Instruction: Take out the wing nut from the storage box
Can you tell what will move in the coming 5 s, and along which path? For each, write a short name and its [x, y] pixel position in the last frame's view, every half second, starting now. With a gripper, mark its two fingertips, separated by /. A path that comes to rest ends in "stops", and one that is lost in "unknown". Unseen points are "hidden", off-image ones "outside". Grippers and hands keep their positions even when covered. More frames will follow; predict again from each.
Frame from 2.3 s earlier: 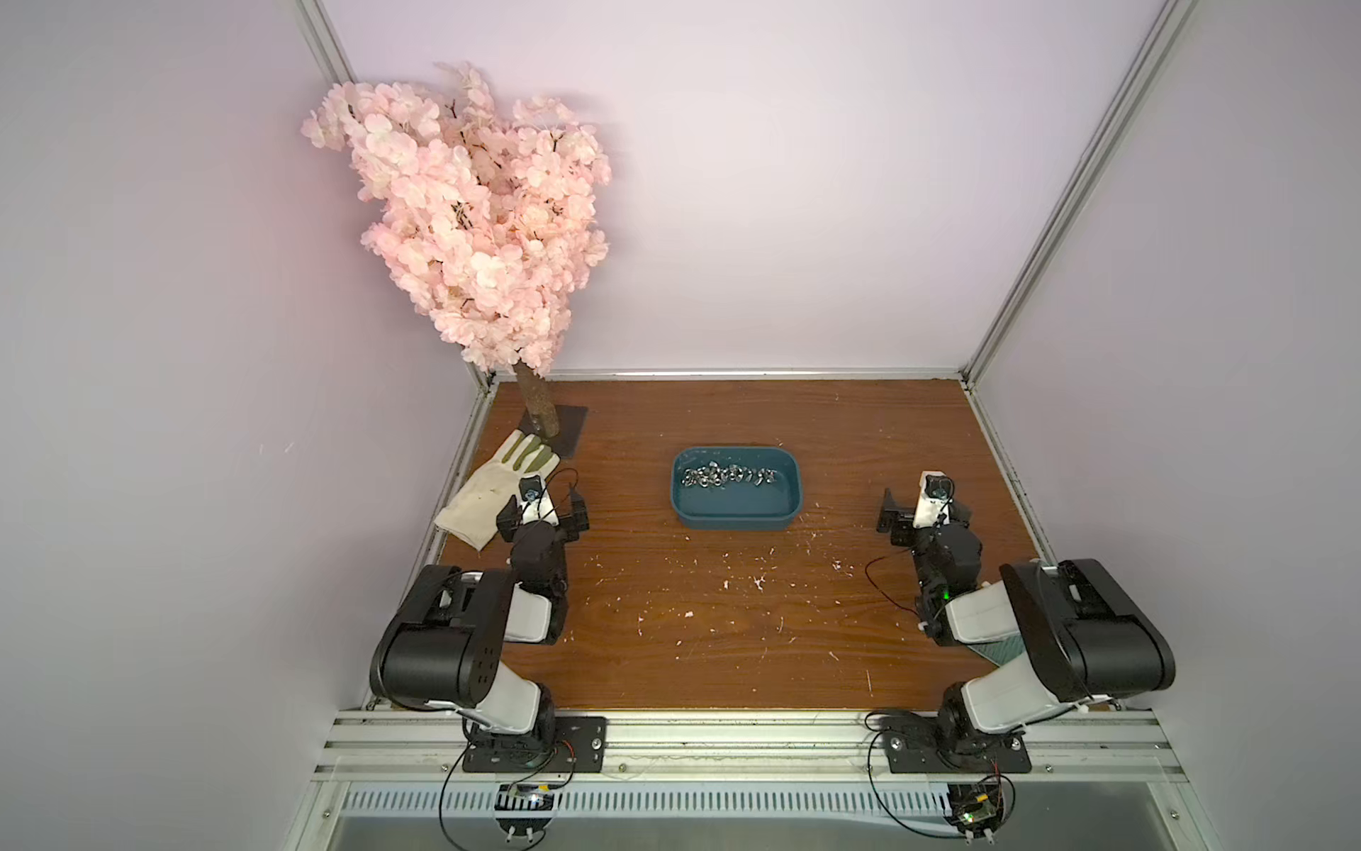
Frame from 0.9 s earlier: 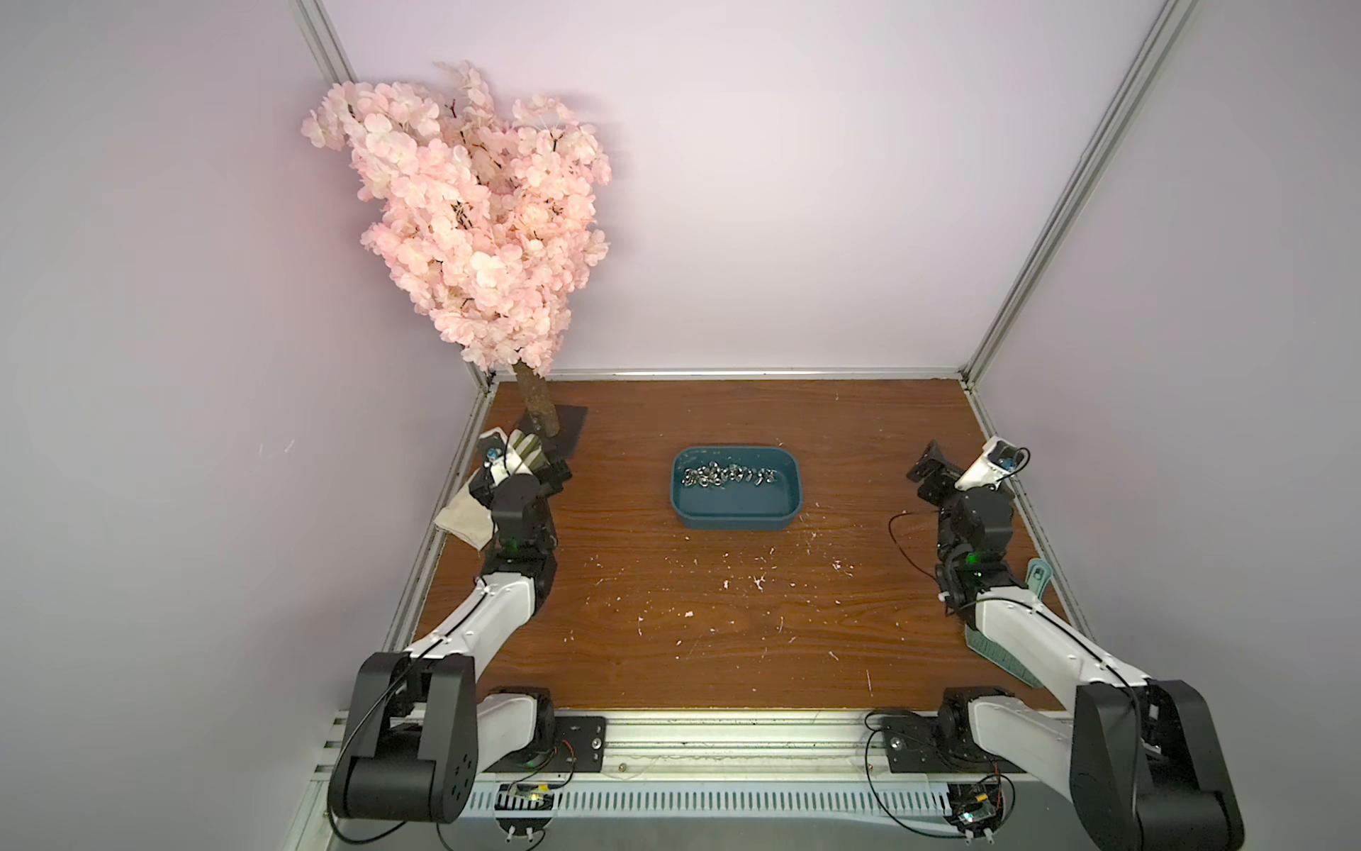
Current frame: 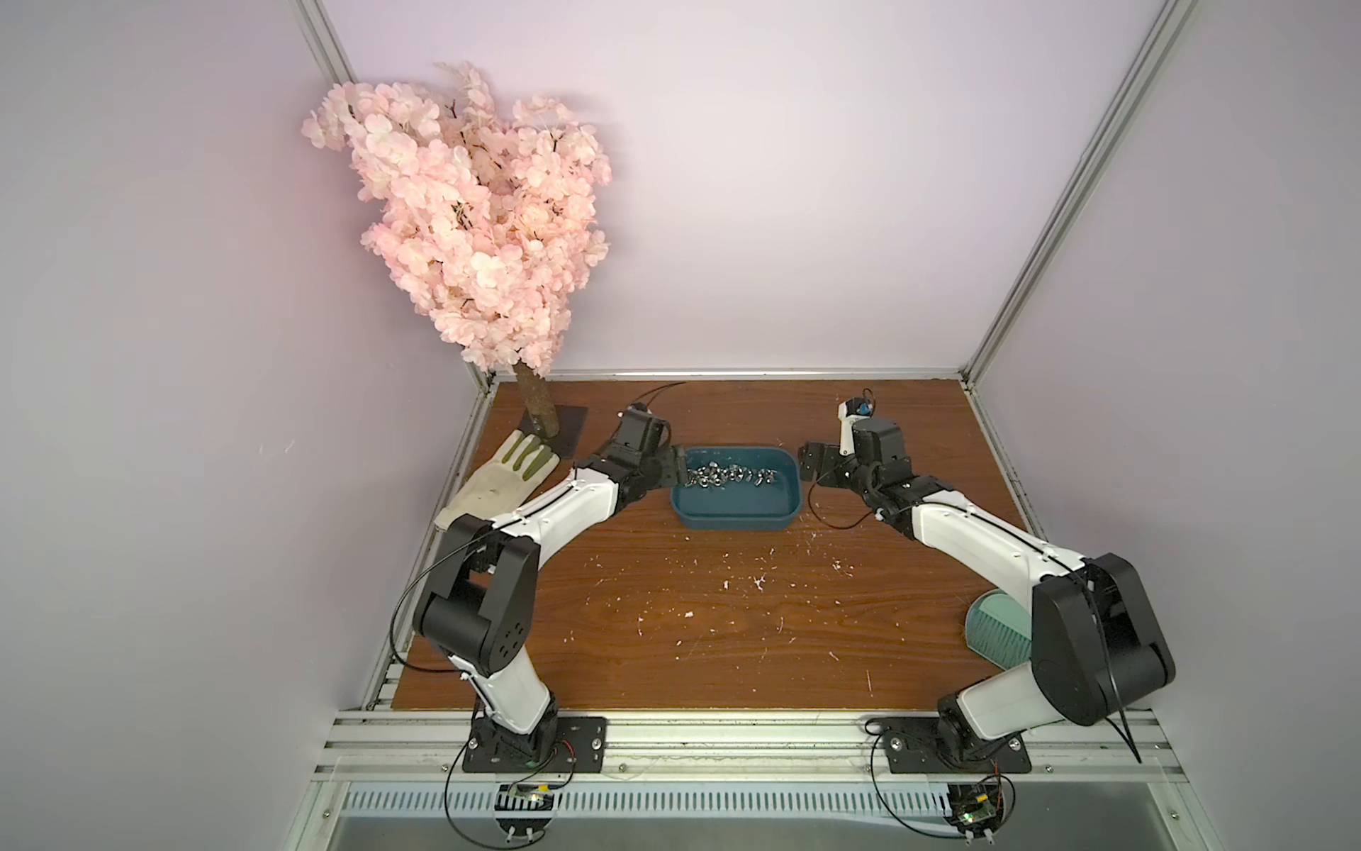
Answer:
robot's left gripper: [643, 469]/[682, 460] [700, 472]/[717, 471] [708, 472]/[722, 471] [706, 480]/[719, 477] [704, 483]/[712, 482] [706, 486]/[707, 486] [700, 486]/[712, 484] [699, 494]/[710, 493] [703, 492]/[704, 492] [693, 487]/[694, 487] [688, 566]/[689, 566]
robot's right gripper: [801, 451]/[847, 455] [801, 454]/[846, 457] [800, 455]/[846, 457] [797, 455]/[843, 457] [797, 456]/[843, 458] [796, 456]/[841, 458] [791, 458]/[837, 459] [791, 458]/[836, 460] [783, 464]/[827, 463] [764, 488]/[806, 477] [757, 531]/[797, 513]

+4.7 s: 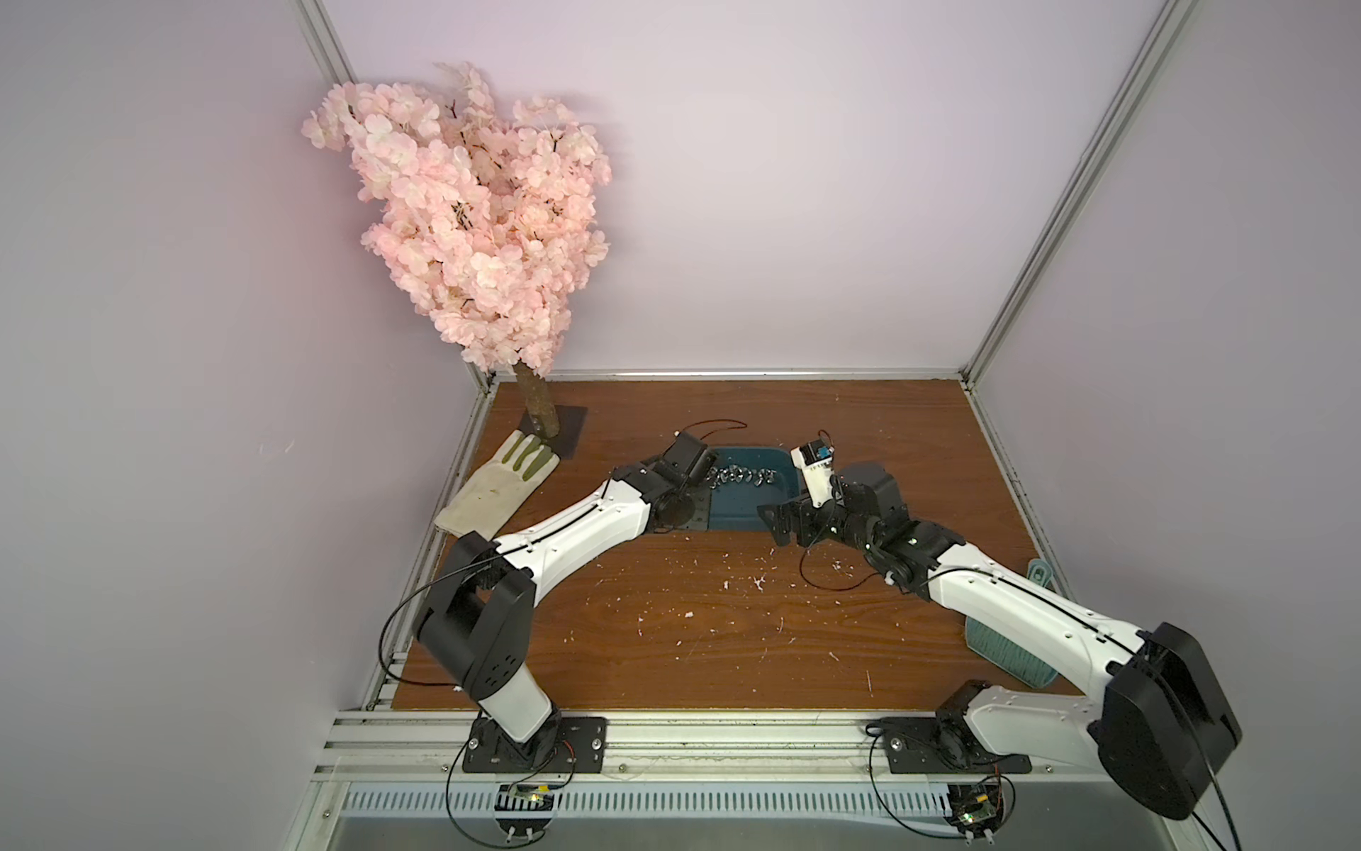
robot's left gripper: [691, 513]/[692, 513] [687, 585]/[687, 585] [683, 591]/[697, 592] [684, 548]/[718, 550] [661, 490]/[711, 487] [690, 473]/[726, 474] [699, 482]/[717, 483] [696, 477]/[720, 476] [704, 474]/[725, 473] [710, 479]/[729, 478] [714, 491]/[731, 491]
robot's right gripper: [758, 510]/[799, 494] [758, 538]/[798, 520] [764, 542]/[806, 525] [769, 532]/[814, 517] [762, 499]/[808, 486] [772, 481]/[818, 472] stops

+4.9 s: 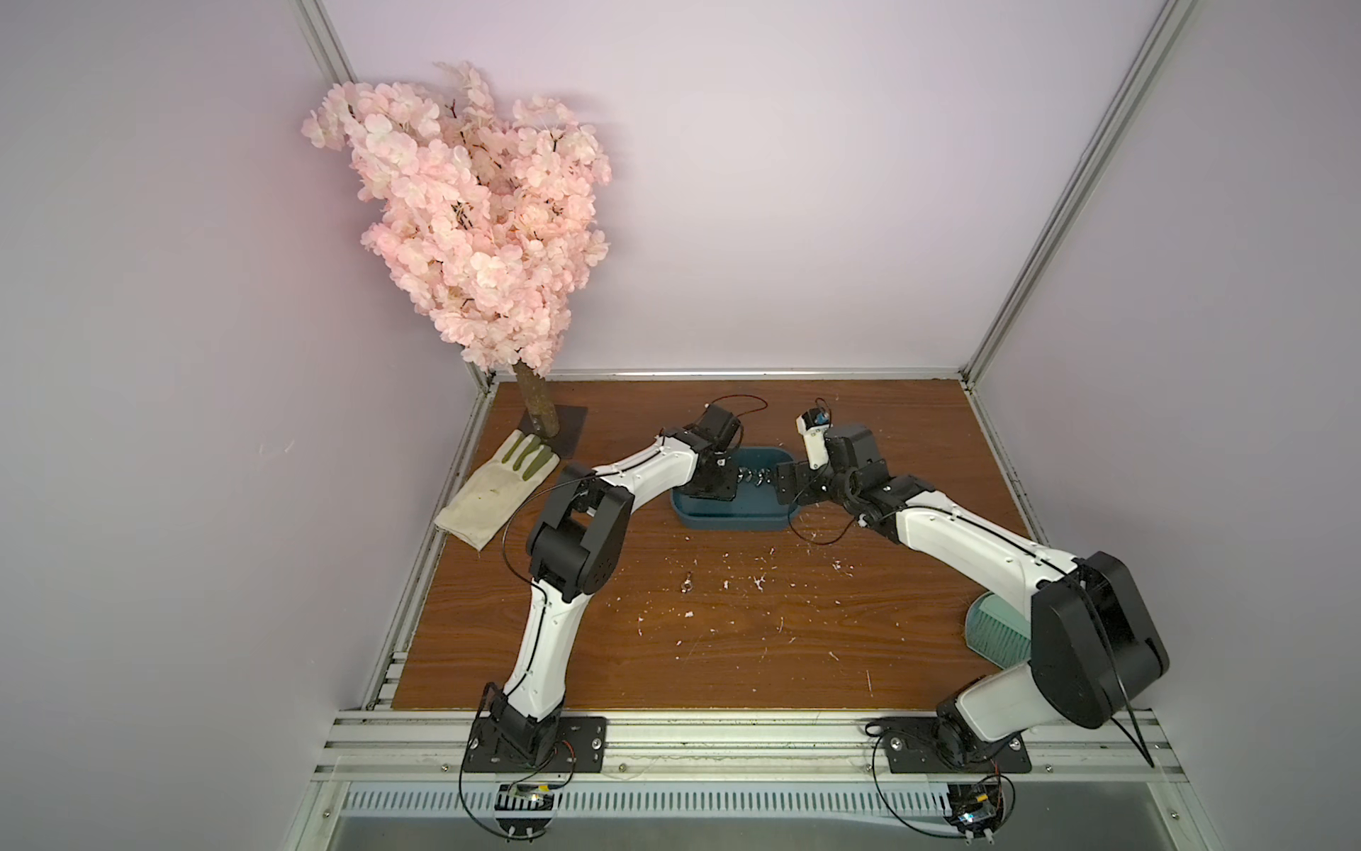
robot's left gripper: [714, 491]/[732, 492] [712, 489]/[723, 490] [713, 491]/[714, 491] [696, 504]/[696, 504] [668, 558]/[668, 558] [669, 594]/[670, 594] [670, 593]/[683, 593] [678, 554]/[703, 555] [663, 494]/[712, 490] [646, 476]/[693, 470] [646, 473]/[693, 467]
robot's right gripper: [771, 473]/[816, 464] [771, 474]/[816, 466] [770, 475]/[815, 467] [759, 487]/[802, 476] [738, 517]/[779, 500] [735, 534]/[774, 514] [737, 536]/[777, 516] [748, 524]/[792, 508] [756, 484]/[780, 479] [757, 477]/[771, 475] [756, 477]/[768, 475]

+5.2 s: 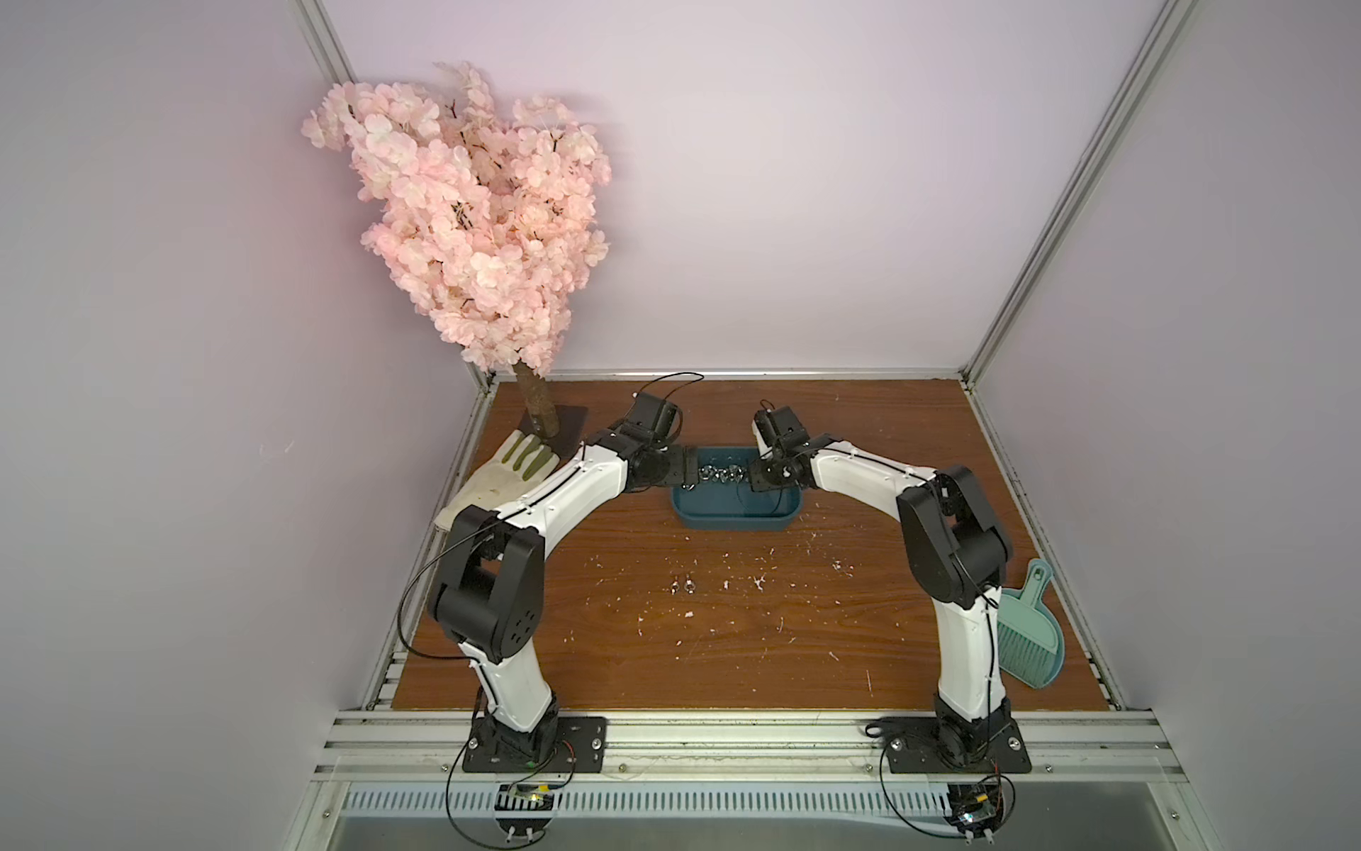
metal wing nut: hidden hidden hidden [757, 481] [749, 483] [743, 480] hidden hidden hidden [704, 587] [704, 587]
robot's left gripper: [646, 473]/[693, 467] [646, 468]/[693, 462] [655, 467]/[695, 461] [690, 466]/[713, 459] [729, 470]/[744, 465] [737, 476]/[745, 473] [744, 474]/[744, 474] [732, 499]/[732, 499] [716, 561]/[716, 561] [708, 577]/[708, 577] [702, 571]/[721, 571]
robot's right gripper: [754, 476]/[765, 474] [756, 474]/[766, 473] [756, 477]/[760, 477] [754, 479]/[757, 479] [753, 489]/[756, 489] [746, 482]/[748, 482] [741, 484]/[751, 482] [754, 504]/[787, 499] [775, 532]/[812, 526] [784, 537]/[822, 533] [783, 539]/[822, 535]

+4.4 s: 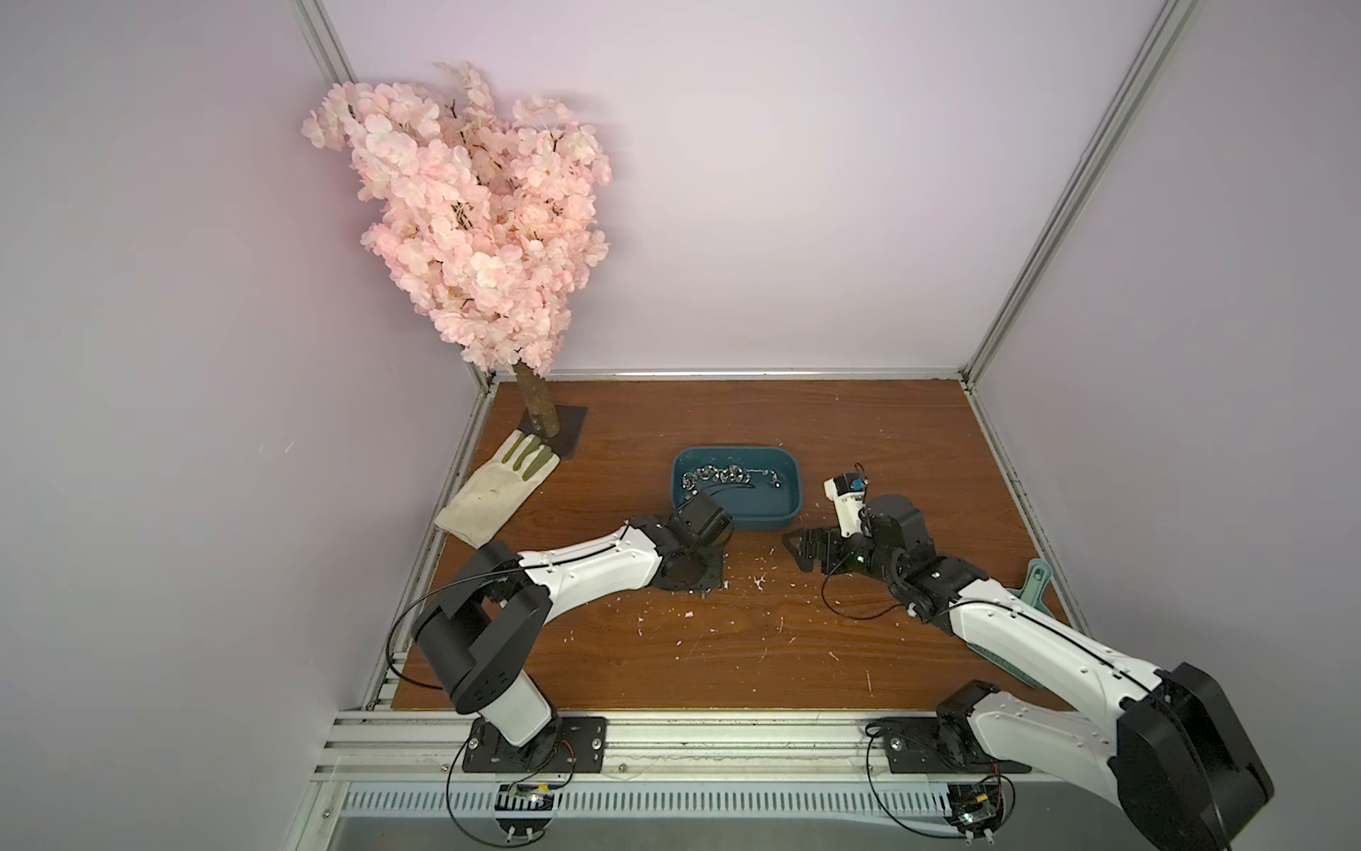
robot's left gripper: [708, 576]/[708, 576] [701, 576]/[717, 575] [696, 534]/[744, 531] [664, 488]/[712, 478] [646, 470]/[692, 459] [635, 468]/[681, 456] stops
robot's right gripper: [783, 538]/[822, 533] [784, 538]/[822, 534] [775, 514]/[809, 511] [755, 479]/[771, 477] [734, 467]/[749, 466] [724, 470]/[739, 469] [724, 469]/[739, 468] [722, 473]/[736, 472] stops

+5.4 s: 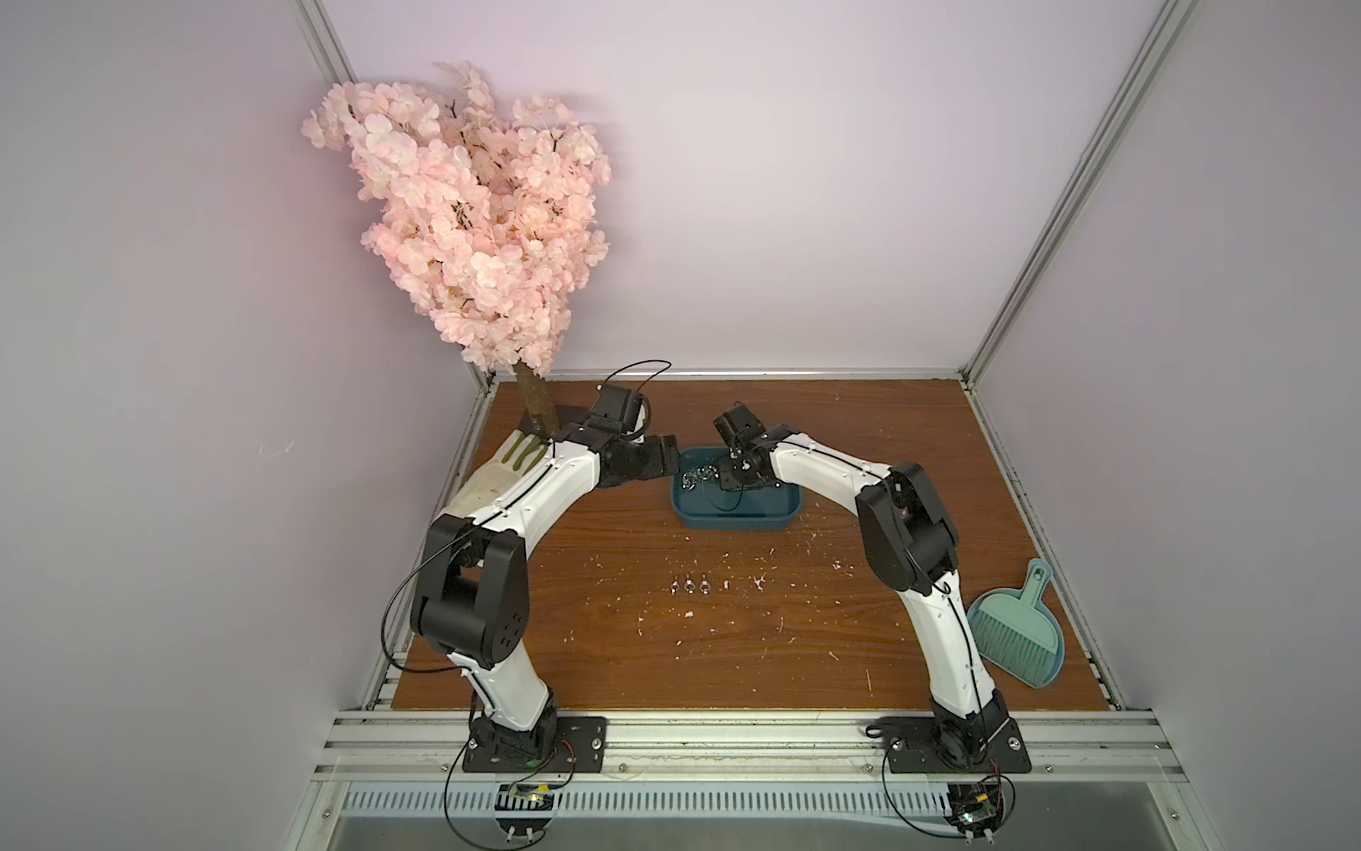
robot's left gripper: [635, 471]/[679, 459] [634, 471]/[679, 459] [635, 476]/[679, 464] [631, 483]/[675, 472] [624, 500]/[669, 490] [619, 511]/[665, 501] [617, 517]/[662, 507] [617, 518]/[662, 507] [616, 518]/[661, 508] [622, 496]/[667, 484] [636, 471]/[678, 456]
robot's right gripper: [734, 478]/[742, 478] [740, 481]/[742, 481] [747, 476]/[748, 476] [745, 513]/[747, 513] [737, 563]/[738, 563] [726, 582]/[727, 582] [725, 591]/[726, 590] [716, 592]/[718, 591] [710, 592]/[730, 587] [716, 524]/[764, 517] [735, 480]/[778, 476]

